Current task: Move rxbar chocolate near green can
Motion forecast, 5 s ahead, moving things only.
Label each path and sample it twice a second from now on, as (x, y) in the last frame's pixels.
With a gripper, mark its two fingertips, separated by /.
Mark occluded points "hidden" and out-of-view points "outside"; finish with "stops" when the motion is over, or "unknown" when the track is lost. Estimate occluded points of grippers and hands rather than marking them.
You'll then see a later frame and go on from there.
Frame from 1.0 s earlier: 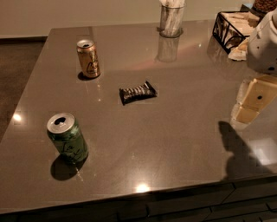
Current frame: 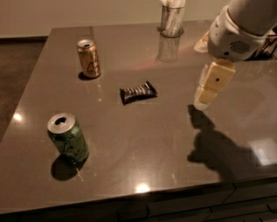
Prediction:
black chocolate RXBAR: (138, 93) (138, 93) (138, 93) (138, 93) (138, 93) (138, 94) (138, 95) (139, 94) (146, 96) (141, 106) (128, 118)
robot gripper: (200, 107)/(203, 78) (173, 104)/(175, 77) (147, 101)/(147, 75) (142, 103)/(142, 78) (138, 104)/(138, 82) (142, 104)/(140, 85) (141, 101)/(140, 90) (142, 97)/(140, 88) (148, 97)/(145, 88) (143, 107)/(140, 98) (129, 119)/(126, 110)

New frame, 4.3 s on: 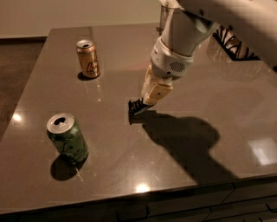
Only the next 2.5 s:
black chocolate RXBAR: (145, 102) (133, 114) (120, 126) (112, 137) (116, 145) (118, 150)
robot gripper: (147, 103)/(144, 94) (134, 115)/(131, 106) (120, 127)/(117, 118) (111, 137)/(107, 125) (110, 145)/(103, 123) (109, 150)/(100, 122)

